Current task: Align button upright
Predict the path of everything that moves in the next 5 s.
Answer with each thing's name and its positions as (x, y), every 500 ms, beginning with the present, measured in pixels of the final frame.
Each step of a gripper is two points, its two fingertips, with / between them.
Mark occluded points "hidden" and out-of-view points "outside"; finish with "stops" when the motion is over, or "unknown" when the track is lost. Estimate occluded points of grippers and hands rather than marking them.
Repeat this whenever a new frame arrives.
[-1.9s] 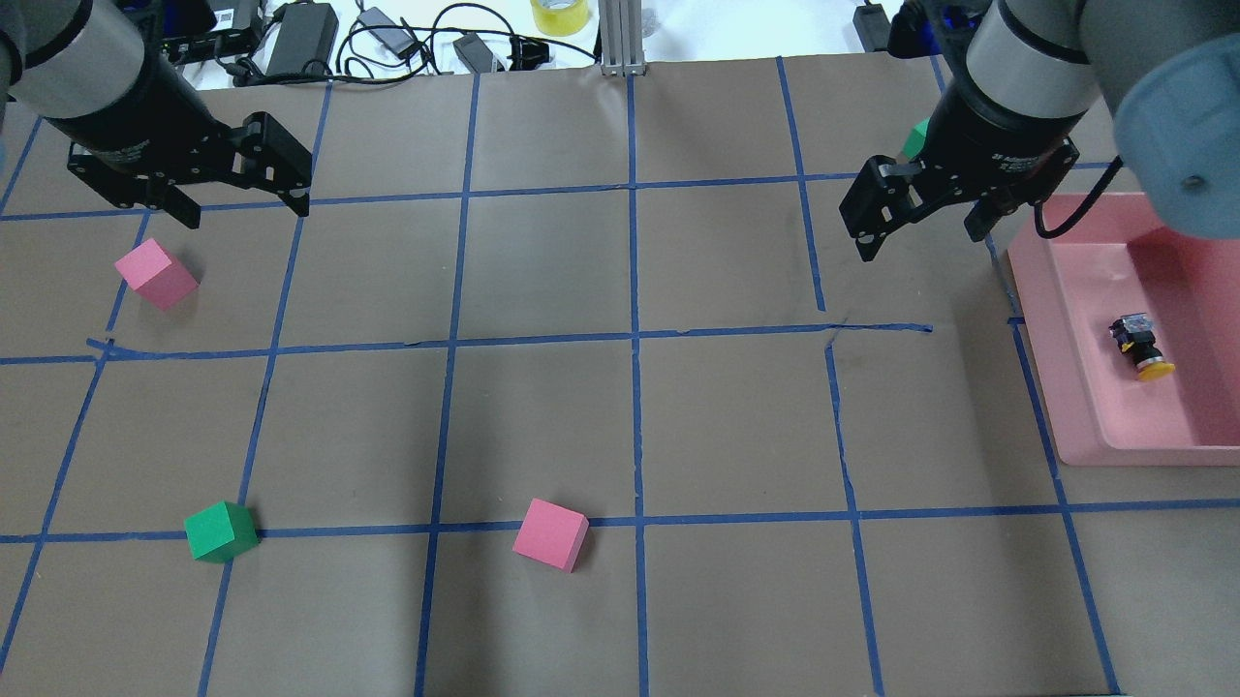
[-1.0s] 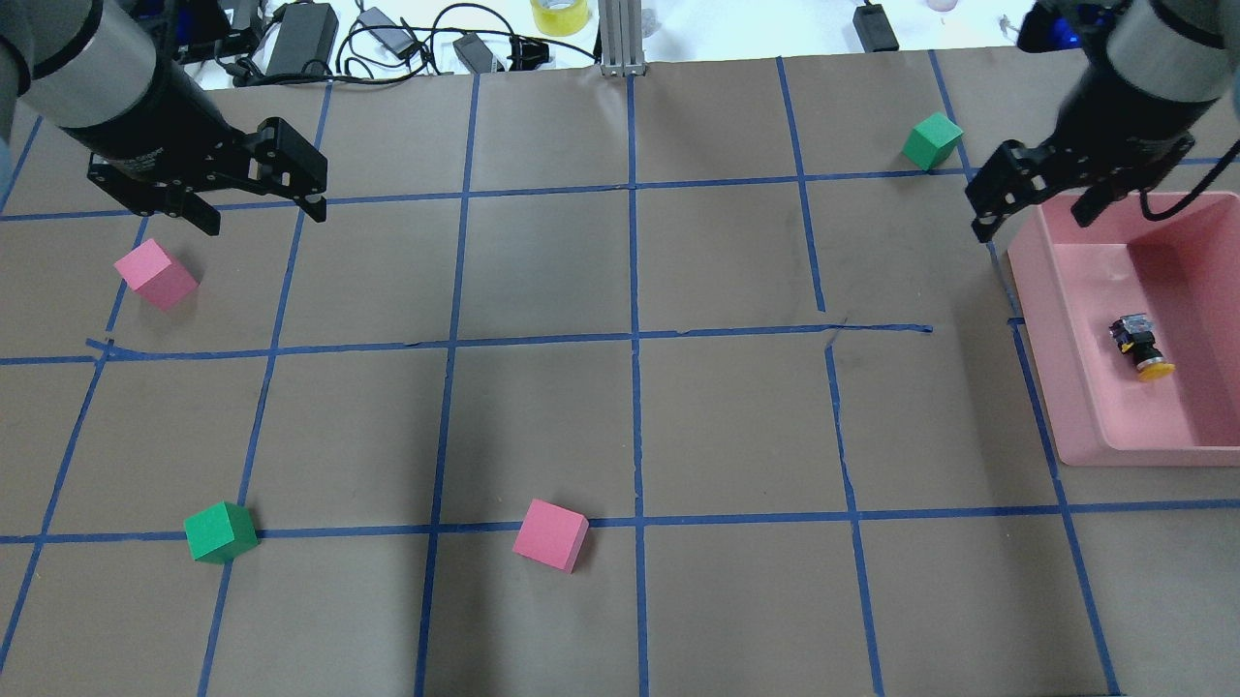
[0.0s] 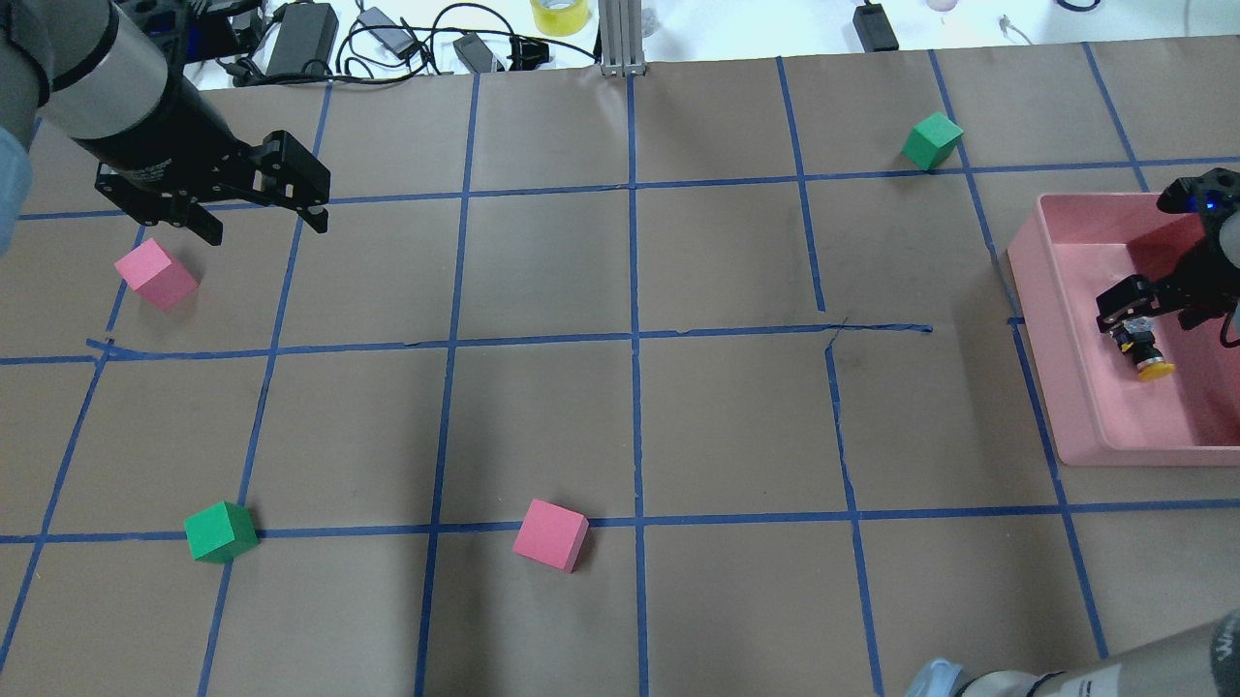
yellow-capped push button: (1141, 345) (1141, 345) (1142, 345) (1152, 346) (1170, 290) (1046, 229) (756, 272) (630, 335) (616, 355) stops
robot's right gripper: (1112, 321)/(1190, 319) (1101, 341)/(1176, 339) (1106, 351)/(1171, 349) (1136, 357)/(1163, 357) (1171, 291)/(1199, 289) (1018, 240)/(1047, 235) (727, 283)/(754, 277) (620, 346)/(644, 336) (612, 364)/(635, 355) (597, 354)/(643, 338) (669, 268)/(747, 245)

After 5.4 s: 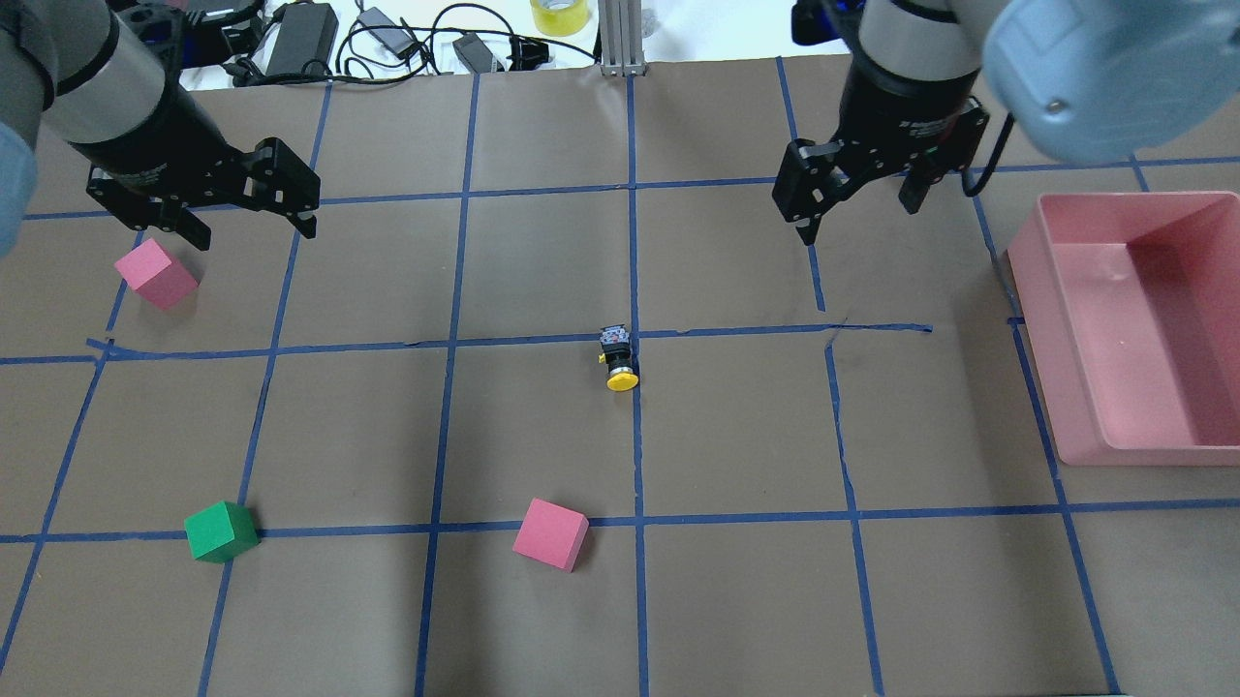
robot's left gripper: (211, 242)/(309, 230) (210, 241)/(308, 229) (249, 253)/(343, 242) (422, 265)/(507, 260) (501, 300)/(582, 296) (527, 334)/(604, 325) (561, 359)/(636, 345) (580, 369)/(650, 355) (592, 372)/(659, 359) (603, 377)/(659, 367) (612, 384)/(641, 379)
robot's right gripper: (802, 235)/(897, 208) (853, 233)/(955, 206) (865, 231)/(968, 204) (871, 234)/(974, 207) (870, 230)/(974, 203) (868, 207)/(975, 188) (865, 193)/(971, 185) stops

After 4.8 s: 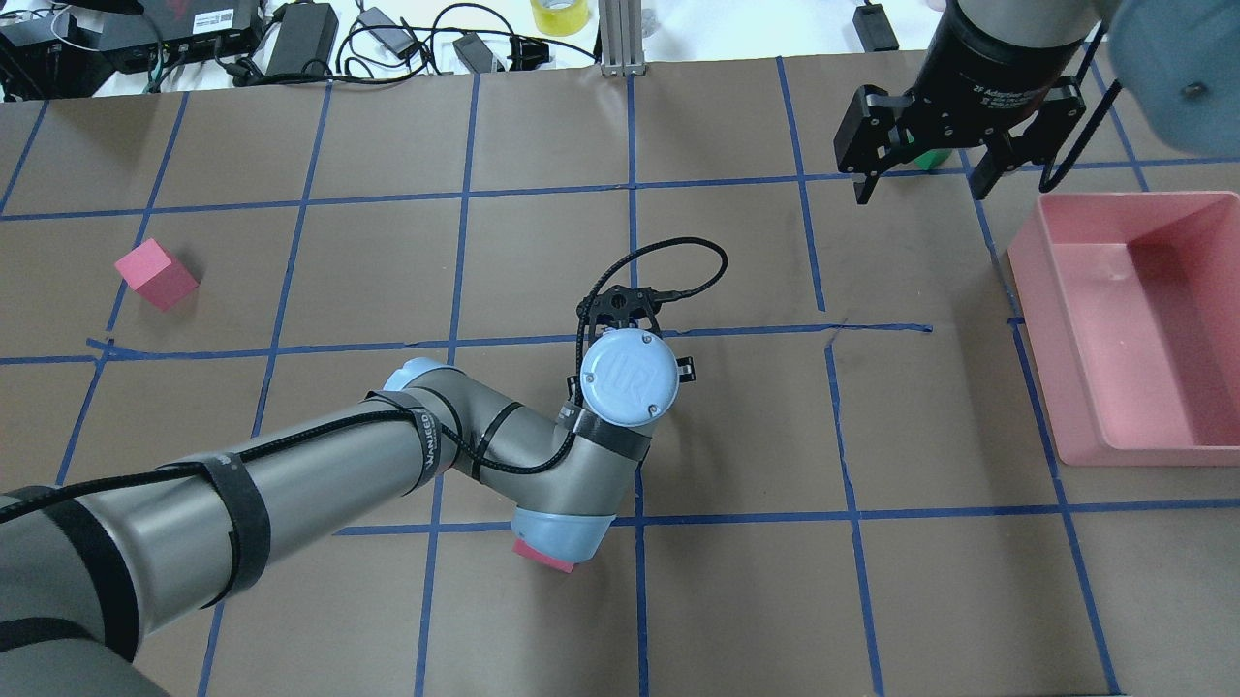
yellow-capped push button: hidden hidden (614, 333) (627, 343) (647, 356) (643, 365) (630, 374) (623, 379) stops
robot's left gripper: (610, 384)/(646, 378) (608, 368)/(638, 363) (606, 353)/(634, 340) (626, 357)/(644, 331) (655, 374)/(668, 345) (648, 378)/(659, 348) (641, 384)/(651, 353) (633, 396)/(650, 345) (597, 360)/(622, 292) (471, 280)/(528, 221) (286, 208)/(381, 180)

